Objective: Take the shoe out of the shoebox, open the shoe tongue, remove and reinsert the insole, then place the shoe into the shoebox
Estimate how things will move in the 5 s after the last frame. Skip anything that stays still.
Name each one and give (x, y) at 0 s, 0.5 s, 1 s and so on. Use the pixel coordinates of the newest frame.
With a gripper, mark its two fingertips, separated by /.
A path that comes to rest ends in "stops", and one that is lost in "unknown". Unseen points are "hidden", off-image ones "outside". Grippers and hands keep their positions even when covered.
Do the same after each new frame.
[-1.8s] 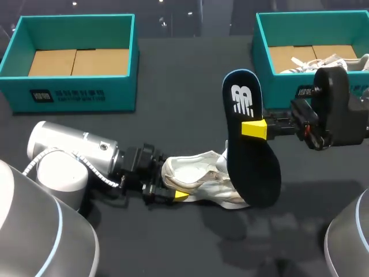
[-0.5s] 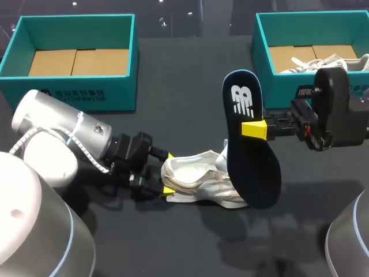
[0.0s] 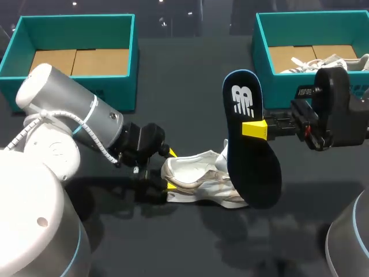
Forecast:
white and beige sneaker: (213, 178) (213, 178) (213, 178) (213, 178) (213, 178) (213, 178) (213, 178) (212, 177) (212, 176) (211, 174) (209, 169)
robot's left gripper: (175, 163)/(174, 189) (173, 162)/(173, 190) (175, 160)/(176, 187) (177, 160)/(178, 186) (188, 147)/(188, 175) (197, 142)/(198, 167) (203, 155)/(204, 169) (208, 165)/(208, 170) (207, 169)/(207, 169) (207, 164)/(207, 165) (208, 149)/(208, 149)

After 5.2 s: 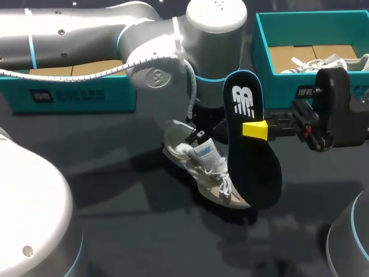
white and beige sneaker: (208, 167) (199, 167) (192, 173) (193, 176) (199, 176) (204, 177) stops
black and blue insole: (250, 141) (250, 141) (250, 141) (250, 141) (250, 141) (250, 141) (250, 141) (250, 141) (250, 141) (254, 140) (268, 100)
robot's left gripper: (208, 150)/(207, 151) (205, 147)/(204, 147) (197, 161)/(196, 161) (199, 164)/(198, 164) (209, 164)/(208, 164) (220, 168)/(211, 169) (239, 141)/(207, 147) (235, 130)/(204, 139) (237, 107)/(208, 119) (230, 100)/(207, 115) (214, 91)/(199, 112)
robot's right gripper: (241, 131)/(241, 129) (241, 131)/(241, 129) (241, 131)/(241, 129) (241, 131)/(241, 129) (241, 131)/(241, 129) (241, 131)/(241, 129) (241, 131)/(241, 129) (241, 131)/(241, 129) (241, 131)/(241, 129) (245, 127)/(244, 126) (259, 83)/(259, 83)

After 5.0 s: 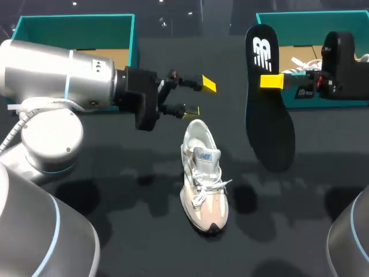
black and blue insole: (268, 100) (260, 96) (252, 93) (240, 96) (231, 99) (227, 100) (224, 101) (220, 100) (206, 99) (196, 92) (198, 80)
robot's left gripper: (214, 91)/(199, 112) (200, 87)/(195, 111) (205, 81)/(202, 107) (214, 81)/(210, 106) (223, 87)/(221, 100) (225, 91)/(224, 98) (227, 95)/(226, 98) (227, 96)/(227, 97) (206, 95)/(206, 97) (197, 93)/(197, 96) (198, 88)/(198, 91)
robot's right gripper: (259, 83)/(259, 83) (253, 79)/(252, 79) (239, 71)/(239, 72) (231, 74)/(231, 75) (223, 80)/(223, 81) (220, 81)/(220, 82) (218, 82)/(218, 83) (217, 80)/(218, 84) (236, 78)/(233, 98) (246, 80)/(242, 101) (246, 80)/(242, 102)

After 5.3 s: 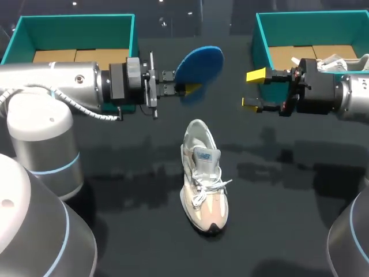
black and blue insole: (199, 73) (198, 72) (196, 71) (195, 70) (196, 84) (197, 89) stops
robot's left gripper: (200, 82)/(200, 85) (204, 77)/(204, 79) (204, 72)/(205, 72) (200, 70)/(201, 70) (200, 77)/(200, 76) (200, 81)/(200, 80) stops
robot's right gripper: (246, 80)/(242, 101) (246, 80)/(242, 101) (246, 80)/(242, 101) (246, 79)/(242, 101) (246, 79)/(242, 101) (244, 77)/(244, 98) (235, 62)/(247, 82) (212, 53)/(239, 70) (182, 50)/(219, 60) (162, 74)/(204, 73) (157, 76)/(199, 70)

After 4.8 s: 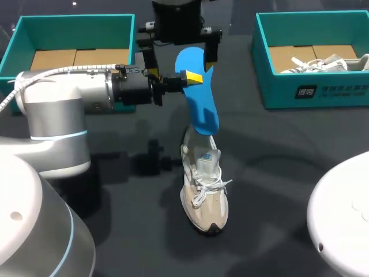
black and blue insole: (198, 90) (198, 90) (198, 90) (198, 90) (198, 90) (197, 88) (194, 82) (190, 73) (180, 56) (176, 46) (177, 44)
robot's left gripper: (202, 82)/(202, 80) (202, 82)/(202, 80) (202, 82)/(202, 80) (202, 82)/(202, 80) (202, 82)/(202, 80) (202, 82)/(202, 80) (201, 78)/(201, 77) (194, 69)/(193, 68) (184, 57)/(183, 57) stops
robot's right gripper: (158, 76)/(200, 72) (159, 72)/(201, 68) (185, 71)/(226, 75) (201, 75)/(239, 86) (209, 79)/(239, 97) (216, 84)/(237, 107) (221, 88)/(232, 112) (225, 91)/(228, 116) stops

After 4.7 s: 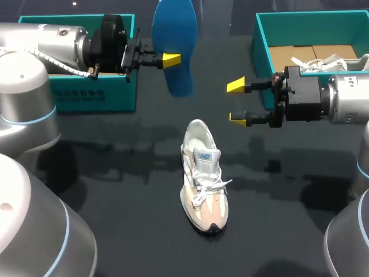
black and blue insole: (176, 44) (178, 44) (180, 70) (184, 88) (185, 83) (194, 84) (199, 84) (201, 85) (203, 86) (207, 86) (210, 85)
robot's left gripper: (181, 57)/(181, 58) (181, 58)/(181, 60) (184, 72)/(183, 74) (188, 85)/(187, 87) (189, 80)/(189, 82) (198, 83)/(198, 84) (205, 83)/(205, 84) (205, 83)/(205, 85) (206, 84)/(205, 85) (199, 80)/(197, 90) (178, 73)/(168, 102)
robot's right gripper: (227, 91)/(229, 116) (227, 91)/(229, 116) (226, 91)/(229, 116) (227, 91)/(229, 116) (227, 91)/(229, 116) (215, 90)/(217, 113) (201, 94)/(203, 110) (192, 94)/(194, 104) (189, 97)/(189, 99) (192, 98)/(192, 99) (199, 97)/(199, 98)

